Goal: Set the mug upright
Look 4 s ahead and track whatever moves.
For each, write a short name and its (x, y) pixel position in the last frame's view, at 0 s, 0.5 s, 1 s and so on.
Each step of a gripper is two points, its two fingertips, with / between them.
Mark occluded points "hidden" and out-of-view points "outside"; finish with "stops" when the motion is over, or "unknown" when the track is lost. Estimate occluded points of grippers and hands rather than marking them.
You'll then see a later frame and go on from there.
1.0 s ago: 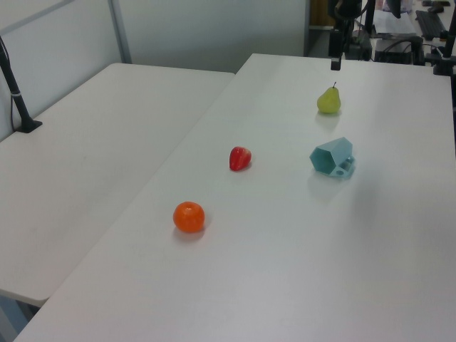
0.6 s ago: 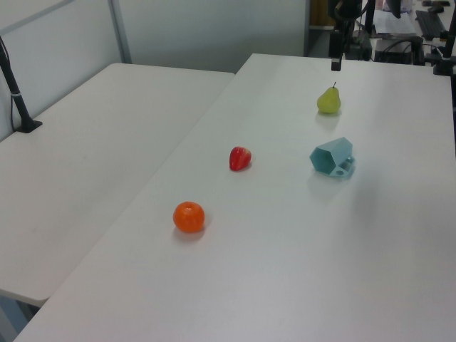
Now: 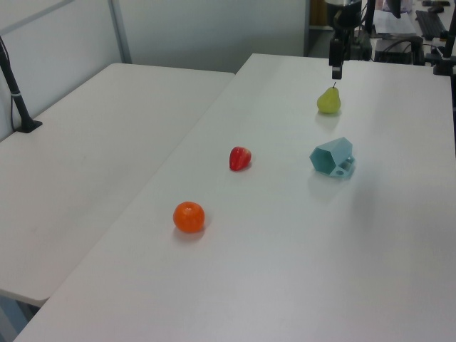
teal faceted mug: (333, 157) (333, 157) (333, 158) (335, 158) (341, 155) (343, 151) (338, 146) (325, 158) (319, 169)
black robot gripper: (337, 78)/(340, 70) (330, 115)/(334, 106) (325, 153)/(329, 141) (327, 163)/(331, 150) (335, 154)/(337, 146) (338, 145)/(340, 139) (336, 136)/(337, 131) (322, 147)/(324, 140) (314, 156)/(315, 148)

